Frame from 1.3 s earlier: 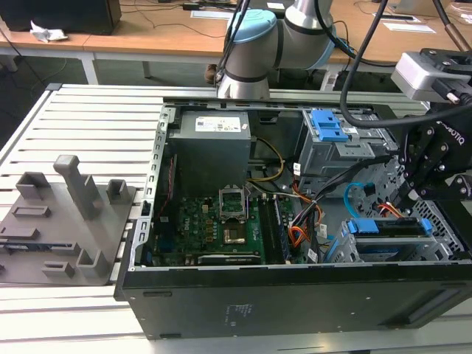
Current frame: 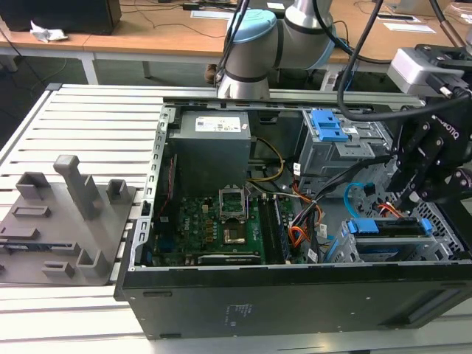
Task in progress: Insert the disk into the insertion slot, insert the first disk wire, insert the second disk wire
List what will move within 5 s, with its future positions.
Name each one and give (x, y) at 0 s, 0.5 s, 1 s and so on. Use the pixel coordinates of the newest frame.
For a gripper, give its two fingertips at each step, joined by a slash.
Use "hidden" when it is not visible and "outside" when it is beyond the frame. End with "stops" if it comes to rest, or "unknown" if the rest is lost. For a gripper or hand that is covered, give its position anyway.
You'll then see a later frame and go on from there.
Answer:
gripper: (392, 188)/(401, 204) (390, 184)/(399, 200) (388, 181)/(397, 197) (388, 182)/(400, 197) (387, 181)/(399, 197) (387, 180)/(399, 195) (385, 177)/(396, 192) (377, 176)/(389, 190) (366, 178)/(377, 193) (361, 182)/(372, 196) (361, 183)/(372, 196)

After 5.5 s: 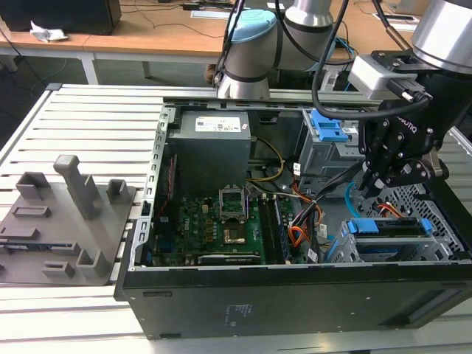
blue SATA cable with black connector: (355, 195) (355, 195) (356, 196) (357, 197) (357, 198) (357, 200) (357, 203) stops
gripper: (365, 188)/(367, 191) (365, 188)/(368, 191) (367, 188)/(369, 192) (368, 191)/(371, 195) (369, 194)/(372, 198) (370, 199)/(373, 202) (372, 206)/(375, 210) (371, 210)/(374, 214) (370, 213)/(373, 217) (370, 213)/(373, 217) (374, 209)/(377, 213)

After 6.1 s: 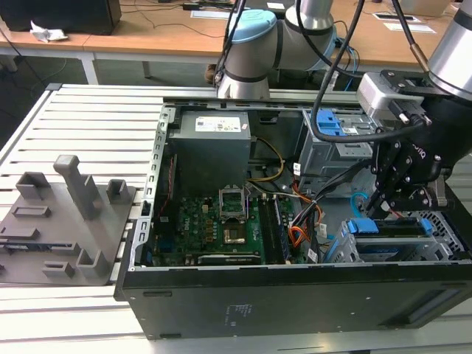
blue SATA cable with black connector: (361, 204) (365, 203) (368, 202) (369, 202) (372, 202) stops
gripper: (373, 209)/(375, 213) (378, 208)/(380, 212) (385, 208)/(387, 212) (386, 210)/(388, 214) (390, 212)/(392, 216) (390, 213)/(392, 217) (388, 215)/(390, 218) (387, 215)/(389, 220) (387, 212)/(391, 221) (394, 202)/(399, 211) (396, 200)/(401, 209)

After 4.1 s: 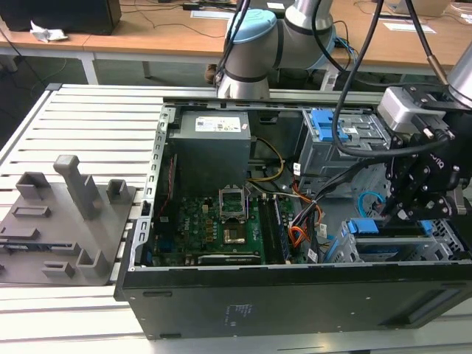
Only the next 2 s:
gripper: (388, 211)/(392, 220) (396, 200)/(401, 209) (396, 200)/(401, 209) (398, 204)/(399, 204) (396, 204)/(396, 204)

